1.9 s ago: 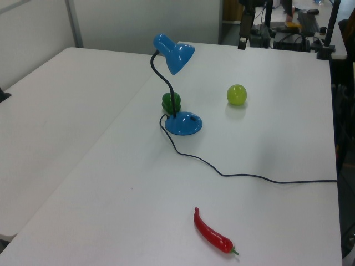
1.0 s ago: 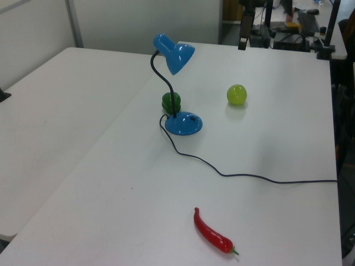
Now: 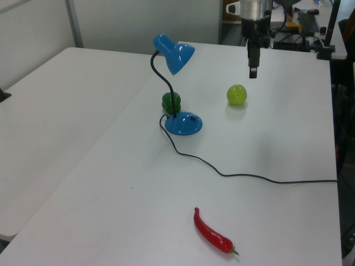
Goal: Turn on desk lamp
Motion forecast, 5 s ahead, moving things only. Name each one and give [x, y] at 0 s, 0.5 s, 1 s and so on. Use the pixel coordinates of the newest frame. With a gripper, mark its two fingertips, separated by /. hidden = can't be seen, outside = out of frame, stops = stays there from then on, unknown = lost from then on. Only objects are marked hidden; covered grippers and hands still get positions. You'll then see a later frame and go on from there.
gripper: [252, 67]/[253, 77] [258, 80]/[260, 92] [255, 94]/[256, 107] [245, 109]/[245, 113] [226, 117]/[226, 117] [209, 117]/[209, 117] [200, 114]/[200, 114] [193, 110]/[193, 110] [192, 112]/[192, 113] [191, 115]/[191, 115] [192, 116]/[192, 116]

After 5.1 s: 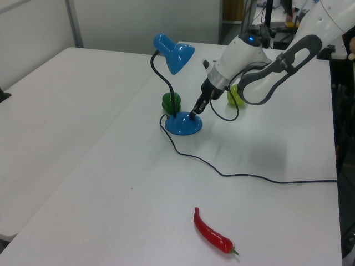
gripper: [192, 116]/[192, 116] [192, 116]/[192, 116] [192, 117]/[192, 117] [192, 117]/[191, 117] [189, 116]/[189, 116] [189, 116]/[189, 116] [200, 115]/[200, 115] [230, 108]/[229, 111] [251, 74]/[246, 87] [253, 49]/[247, 60] [249, 41]/[246, 51]

